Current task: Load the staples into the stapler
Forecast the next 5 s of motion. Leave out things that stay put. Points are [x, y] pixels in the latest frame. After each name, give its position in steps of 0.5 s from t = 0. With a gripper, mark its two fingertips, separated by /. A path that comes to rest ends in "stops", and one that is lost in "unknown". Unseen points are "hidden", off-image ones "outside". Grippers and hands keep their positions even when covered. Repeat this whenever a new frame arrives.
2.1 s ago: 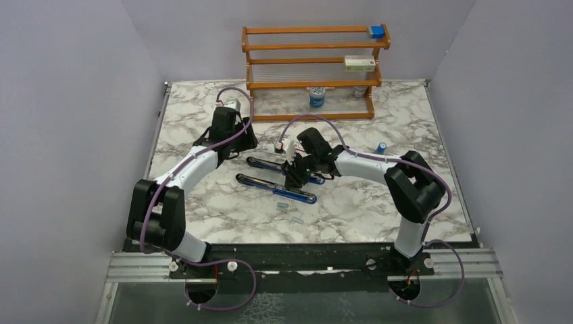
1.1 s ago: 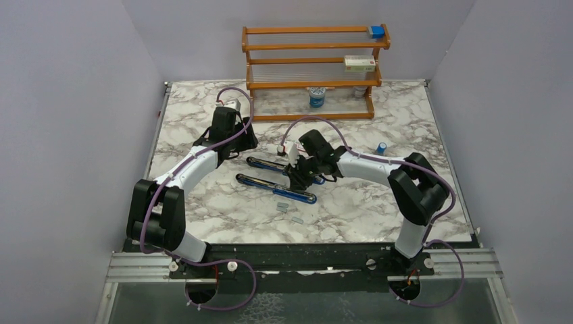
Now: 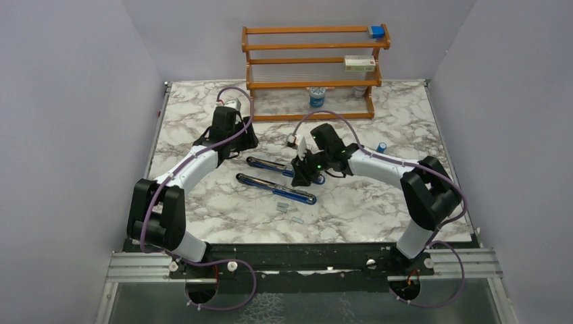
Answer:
silver staple strip: [287, 188] [287, 188] [287, 188] [287, 188] [293, 189] [299, 190] [299, 186] [298, 185] [299, 182] [299, 181] [295, 184]
robot's left gripper: [243, 143]/[257, 140] [245, 143]/[258, 141] [245, 142]/[259, 139] [246, 141]/[260, 139] [247, 139]/[261, 137] [248, 139]/[261, 137] [246, 139]/[260, 137] [237, 141]/[255, 138] [236, 154]/[253, 150] [234, 158]/[251, 154] [233, 160]/[250, 155]
robot's right gripper: [292, 184]/[295, 179] [300, 188]/[302, 184] [301, 192]/[303, 187] [302, 192]/[305, 187] [303, 192]/[305, 189] [304, 192]/[304, 190] [303, 186]/[304, 185] [303, 184]/[304, 182] [304, 183]/[305, 181] [299, 180]/[300, 178] [295, 187]/[296, 185]

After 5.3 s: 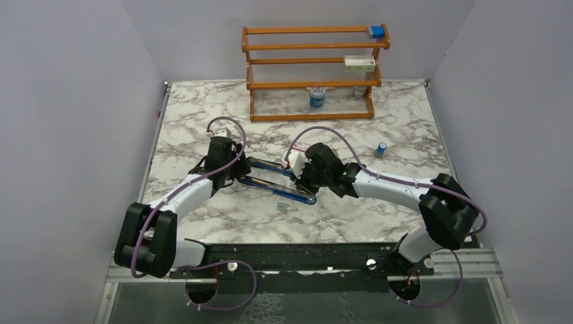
robot's left gripper: [233, 170]/[249, 166] [236, 179]/[251, 173] stops

